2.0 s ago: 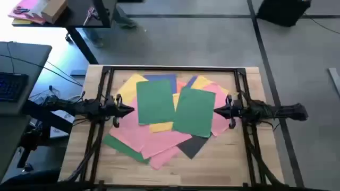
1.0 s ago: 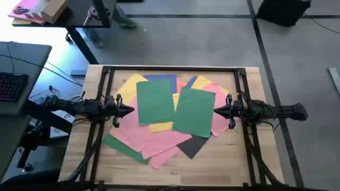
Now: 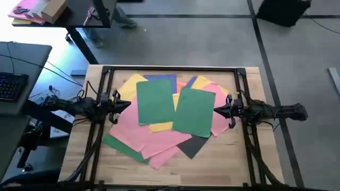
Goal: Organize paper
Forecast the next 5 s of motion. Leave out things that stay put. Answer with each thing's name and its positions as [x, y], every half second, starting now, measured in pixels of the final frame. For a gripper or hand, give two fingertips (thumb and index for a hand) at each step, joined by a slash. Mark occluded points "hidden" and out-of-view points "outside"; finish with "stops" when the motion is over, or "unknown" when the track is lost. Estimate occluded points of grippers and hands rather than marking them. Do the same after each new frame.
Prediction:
green paper sheet: [156, 101] [156, 101] [156, 101] [156, 101] [156, 101] [157, 99] [157, 97] [159, 94] [160, 92] [161, 91] [160, 98]
left gripper: [131, 102]/[131, 103] [139, 112]/[139, 113] [150, 120]/[150, 123] [147, 121]/[146, 129] [142, 123]/[142, 131] [143, 121]/[143, 128] [144, 118]/[143, 125] [145, 116]/[144, 123] [146, 113]/[145, 119] [146, 110]/[146, 113] [145, 116]/[145, 118]
right gripper: [214, 109]/[214, 110] [213, 108]/[213, 110] [208, 112]/[208, 113] [201, 112]/[201, 117] [193, 109]/[193, 118] [190, 110]/[190, 119] [188, 110]/[186, 119] stops

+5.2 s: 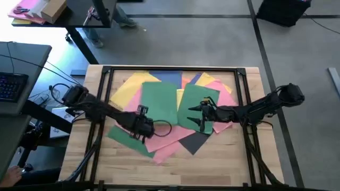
green paper sheet: [159, 103] [139, 137] [128, 154] [120, 155] [120, 154] stops
left gripper: [144, 121]/[144, 123] [123, 155]/[123, 157] [112, 172]/[112, 174] [105, 173]/[105, 175] [106, 171]/[106, 175] [108, 168]/[108, 176] [138, 136]/[143, 144] [176, 112]/[178, 120] [179, 117]/[181, 123] stops
right gripper: [188, 109]/[187, 118] [188, 109]/[187, 118] [188, 108]/[187, 118] [188, 111]/[187, 120] [189, 115]/[189, 124] [191, 120]/[192, 129] [201, 132]/[202, 141] [205, 132]/[207, 140] [203, 133]/[207, 140] [202, 132]/[204, 139] [200, 132]/[203, 138]

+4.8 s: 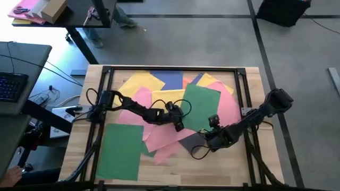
green paper sheet: [198, 109] [198, 109] [198, 109] [198, 109] [198, 109] [197, 110] [194, 112] [188, 113] [174, 114] [141, 131] [123, 143]
left gripper: [180, 118]/[181, 124] [180, 118]/[181, 124] [180, 118]/[181, 124] [180, 118]/[181, 125] [180, 119]/[181, 125] [180, 120]/[180, 128] [181, 127]/[180, 135] [178, 129]/[178, 132] [166, 129]/[166, 132] [137, 146]/[138, 148] [120, 159]/[121, 161]
right gripper: [201, 132]/[203, 138] [200, 132]/[202, 137] [199, 132]/[201, 136] [198, 132]/[200, 136] [197, 132]/[198, 134] [195, 133]/[196, 135] [191, 133]/[192, 135] [189, 134]/[190, 137] [189, 135]/[191, 141] [189, 138]/[191, 146] [189, 139]/[191, 147]
human hand: [23, 169]/[16, 166] [23, 169]/[16, 166] [23, 169]/[16, 166] [23, 169]/[16, 165] [22, 168]/[16, 165] [16, 171]/[12, 168] outside outside outside [10, 181]/[10, 175] outside

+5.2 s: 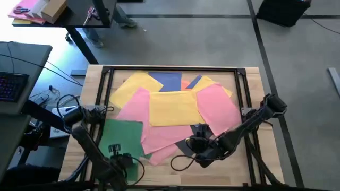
green paper sheet: [120, 146] [119, 150] [118, 151] stops
left gripper: [117, 163]/[118, 164] [118, 166]/[119, 168] [117, 167]/[118, 169] [117, 168]/[118, 170] [116, 169]/[118, 170] [115, 169]/[119, 171] [124, 168]/[129, 170] [137, 160]/[141, 164] [149, 149]/[152, 154] [156, 141]/[159, 145] [161, 117]/[164, 121]
right gripper: [188, 138]/[190, 146] [188, 138]/[190, 146] [188, 138]/[190, 146] [188, 138]/[190, 146] [188, 138]/[190, 146] [188, 138]/[190, 146] [187, 138]/[189, 146] [187, 139]/[190, 147] [189, 139]/[191, 147] [192, 135]/[194, 143] [189, 126]/[191, 134]

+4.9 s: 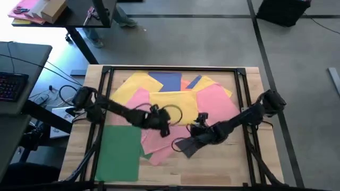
yellow paper sheet: [174, 108] [174, 108] [174, 108] [173, 107] [176, 108] [191, 119] [207, 130] [218, 138] [219, 142] [221, 147] [225, 150]
left gripper: [161, 120]/[164, 125] [161, 106]/[163, 109] [160, 107]/[161, 109] [160, 107]/[161, 109] [161, 106]/[162, 109] [161, 103]/[164, 108] [162, 100]/[165, 107] [162, 98]/[166, 108] [162, 101]/[165, 110] stops
right gripper: [190, 128]/[191, 136] [188, 120]/[189, 128] [186, 118]/[187, 125] [184, 117]/[185, 122] [185, 118]/[185, 120] [191, 127]/[191, 129] [197, 136]/[198, 138] [202, 144]/[203, 146] [203, 147]/[204, 149] [205, 150]/[206, 152] [209, 153]/[210, 155]

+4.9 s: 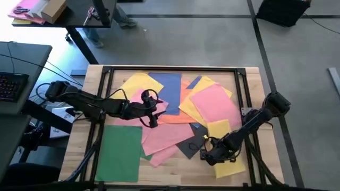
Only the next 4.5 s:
yellow paper sheet: [225, 148] [227, 154] [228, 154] [228, 155] stops
left gripper: [163, 101]/[166, 111] [164, 105]/[166, 114] [164, 106]/[167, 115] [164, 106]/[167, 116] [164, 106]/[167, 116] [164, 107]/[166, 116] [163, 107]/[166, 117] [163, 107]/[166, 117] [161, 102]/[164, 111] [156, 94]/[160, 100]
right gripper: [209, 151]/[210, 153] [211, 157]/[212, 159] [213, 156]/[214, 159] [212, 155]/[214, 159] [214, 151]/[216, 157] [216, 148]/[218, 154] [215, 148]/[218, 154] [213, 150]/[215, 156] [201, 140]/[203, 146] [185, 123]/[186, 130]

